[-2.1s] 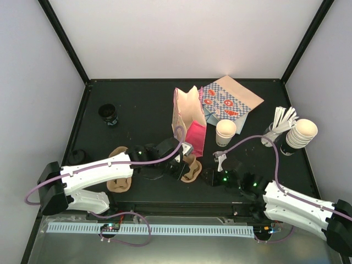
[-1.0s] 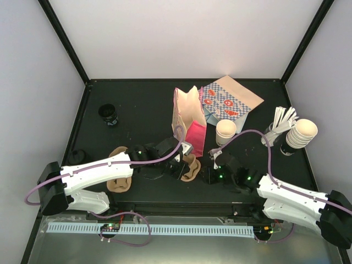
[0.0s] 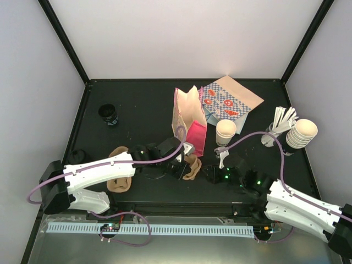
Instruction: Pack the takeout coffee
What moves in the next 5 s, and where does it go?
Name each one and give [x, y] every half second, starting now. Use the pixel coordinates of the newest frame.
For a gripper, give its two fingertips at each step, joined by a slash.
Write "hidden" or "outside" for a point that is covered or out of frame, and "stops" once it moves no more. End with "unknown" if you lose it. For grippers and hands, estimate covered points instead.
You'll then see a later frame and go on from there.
brown pulp cup carrier: [180, 165] [181, 166] [181, 168] [181, 169] [180, 176] [180, 176] [180, 176] [180, 176] [181, 177] [183, 177] [184, 175]
brown pulp cup carrier: [180, 164] [181, 165] [181, 166] [181, 167] [180, 169] [180, 170] [179, 169] [179, 166] [172, 163] [161, 155] [147, 146]
robot's left gripper: [189, 170]/[190, 170] [190, 170]/[190, 171] [190, 170]/[190, 171] [191, 171]/[192, 171] [187, 167]/[195, 172] [176, 166]/[188, 173] [177, 170]/[188, 176] [174, 167]/[181, 170] [169, 162]/[176, 164] [151, 147]/[159, 149] [126, 132]/[134, 131]
robot's right gripper: [201, 169]/[209, 168] [197, 167]/[206, 166] [199, 172]/[208, 171] [198, 173]/[203, 173] [199, 173]/[201, 173] [199, 173]/[201, 173] [200, 174]/[202, 173] [199, 173]/[201, 172] [201, 175]/[204, 175] [203, 175]/[206, 174] [204, 175]/[207, 174]

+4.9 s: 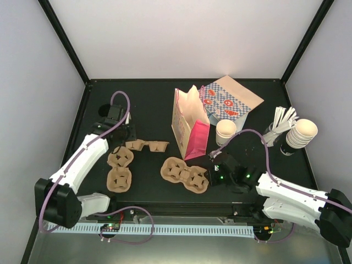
brown pulp cup carrier: [147, 146] [148, 146] [148, 146] [148, 150] [146, 151] [145, 151] [141, 150] [133, 143] [125, 136] [121, 134] [121, 135]
robot's left gripper: [128, 134]/[135, 133] [135, 135]/[147, 135] [142, 136]/[150, 137] [142, 149]/[150, 150] [140, 147]/[153, 149] [137, 145]/[152, 149] [136, 147]/[147, 150] [129, 142]/[138, 143] [121, 133]/[130, 133] [114, 135]/[128, 133] [121, 140]/[140, 137]
robot's right gripper: [204, 175]/[207, 174] [205, 174]/[208, 174] [205, 174]/[208, 173] [206, 175]/[210, 174] [206, 175]/[211, 173] [206, 174]/[211, 173] [206, 174]/[211, 173] [206, 174]/[211, 173] [207, 174]/[211, 173] [206, 174]/[211, 173] [204, 168]/[223, 166]

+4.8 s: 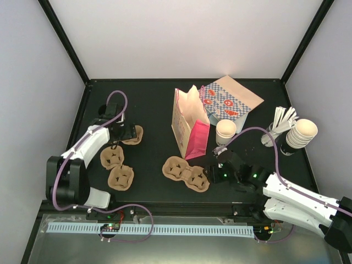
brown pulp cup carrier: [186, 174] [186, 174] [186, 174] [186, 174] [186, 174] [186, 174] [186, 174] [194, 175] [203, 177] [207, 177] [208, 177]
robot's left gripper: [116, 137]/[134, 133] [135, 146]/[154, 145] [140, 148]/[158, 148] [136, 144]/[155, 145] [137, 142]/[155, 144] stops
robot's right gripper: [203, 171]/[216, 169] [206, 166]/[226, 167] [202, 163]/[223, 165] [188, 166]/[209, 168] [183, 168]/[202, 171] [180, 170]/[198, 173] [180, 173]/[195, 175] [189, 177]/[201, 178] [203, 180]/[217, 178] [198, 177]/[213, 177] [201, 178]/[216, 179]

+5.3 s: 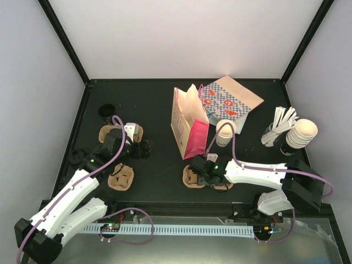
brown pulp cup carrier: [208, 177] [208, 177] [207, 177] [208, 176] [209, 176] [216, 163] [224, 143] [234, 129] [241, 124] [247, 121] [244, 118]
pink and tan paper bag: [190, 122] [190, 122] [190, 122] [190, 122] [190, 122] [190, 122] [190, 122] [190, 122] [190, 122] [189, 122] [181, 123]
robot's left gripper: [134, 141]/[153, 143] [134, 141]/[153, 143] [134, 141]/[153, 143] [134, 141]/[153, 143] [134, 141]/[153, 143] [134, 139]/[153, 141] [131, 130]/[150, 133] [152, 128]/[167, 126] [172, 115]/[189, 110] [167, 116]/[183, 109] [166, 110]/[170, 110]
robot's right gripper: [201, 178]/[214, 179] [202, 177]/[213, 178] [202, 176]/[215, 177] [202, 176]/[213, 177] [204, 175]/[213, 176] [211, 164]/[220, 164] [221, 142]/[231, 142] [228, 129]/[239, 129] [240, 122]/[251, 121] [242, 121]/[254, 120] [240, 117]/[252, 115]

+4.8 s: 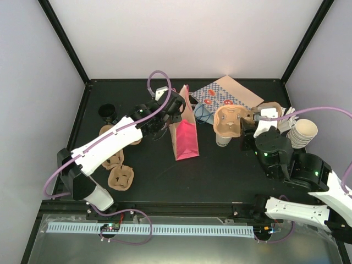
brown pulp cup carrier: [247, 119] [237, 117] [229, 120] [222, 125] [217, 127] [206, 149] [193, 174] [185, 191] stops
pink and tan paper bag: [184, 124] [175, 122] [168, 128] [168, 129] [167, 130] [167, 131] [167, 133] [167, 132] [165, 129] [170, 124] [160, 127]
robot's left gripper: [168, 112]/[174, 111] [162, 109]/[163, 109] [158, 112]/[158, 112] [158, 115]/[158, 115] [159, 116]/[159, 116] [160, 117]/[160, 118] [159, 119]/[159, 119] [158, 120]/[158, 120] [150, 116]/[151, 116] [155, 109]/[155, 109] [149, 108]/[166, 111]
robot's right gripper: [241, 119]/[253, 118] [232, 117]/[243, 114] [224, 121]/[235, 117] [218, 126]/[229, 121] [214, 127]/[224, 122] [210, 129]/[219, 123] [201, 129]/[210, 122] [201, 130]/[209, 123] [198, 161]/[207, 155] [194, 170]/[203, 163] [193, 175]/[202, 168]

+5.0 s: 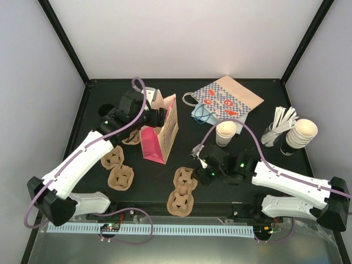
brown pulp cup carrier: [183, 191] [183, 191] [183, 191] [183, 191] [183, 191] [180, 189] [184, 175] [188, 161] [188, 153] [187, 154] [186, 156]
robot's left gripper: [148, 107]/[166, 111] [133, 112]/[154, 118] [138, 161]/[155, 165] [152, 177]/[170, 183] [154, 175]/[172, 181] [154, 173]/[172, 179] [155, 171]/[172, 177] [160, 165]/[171, 167] [167, 159]/[171, 160] stops
robot's right gripper: [193, 175]/[202, 168] [187, 177]/[198, 168] [185, 180]/[201, 168] [183, 184]/[197, 169] [180, 183]/[191, 167] [180, 179]/[187, 168] [185, 175]/[194, 166] [198, 156]/[207, 152] [198, 146]/[207, 144] [196, 147]/[204, 145] [193, 150]/[209, 146]

